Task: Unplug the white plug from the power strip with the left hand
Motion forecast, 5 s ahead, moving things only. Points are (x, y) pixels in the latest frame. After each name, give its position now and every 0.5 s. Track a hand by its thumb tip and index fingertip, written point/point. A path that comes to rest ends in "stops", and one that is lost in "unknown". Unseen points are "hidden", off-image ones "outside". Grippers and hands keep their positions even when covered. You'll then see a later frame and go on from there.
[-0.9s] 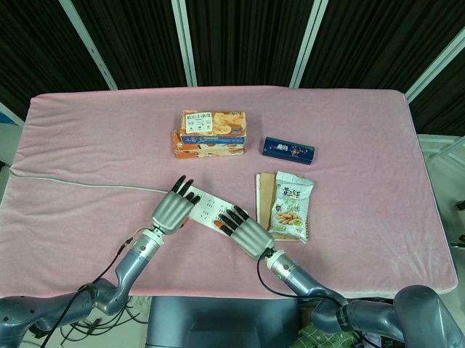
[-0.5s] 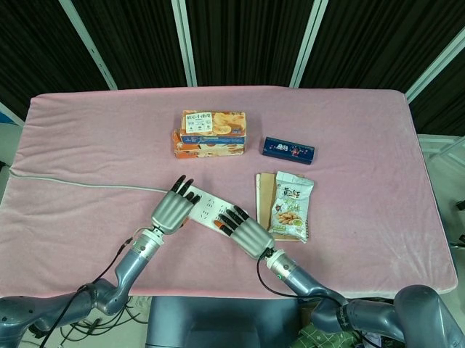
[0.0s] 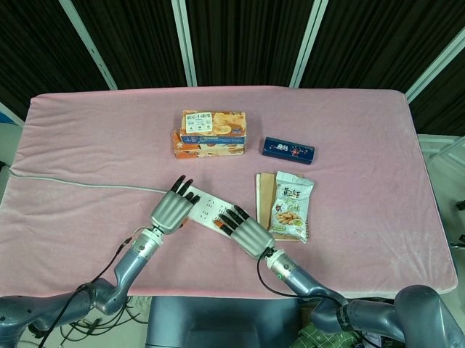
white plug: hidden hidden hidden hidden hidden hidden (193, 201) (186, 197) (150, 203) (107, 229) (111, 258)
left robot hand: (186, 220)/(198, 197) (187, 220)/(199, 197) (187, 218)/(199, 196) (187, 217)/(199, 195) (187, 215)/(200, 194) (189, 212)/(201, 192) (191, 210)/(202, 191) (184, 207)/(195, 187) (146, 213)/(158, 192) (99, 234)/(115, 210) (90, 243)/(113, 201)
right robot hand: (231, 233)/(215, 222) (231, 233)/(216, 222) (231, 233)/(216, 222) (231, 233)/(216, 222) (231, 234)/(216, 222) (232, 234)/(217, 222) (232, 234)/(217, 222) (236, 229)/(221, 214) (273, 207)/(258, 184) (340, 190)/(328, 158) (377, 197)/(375, 157)

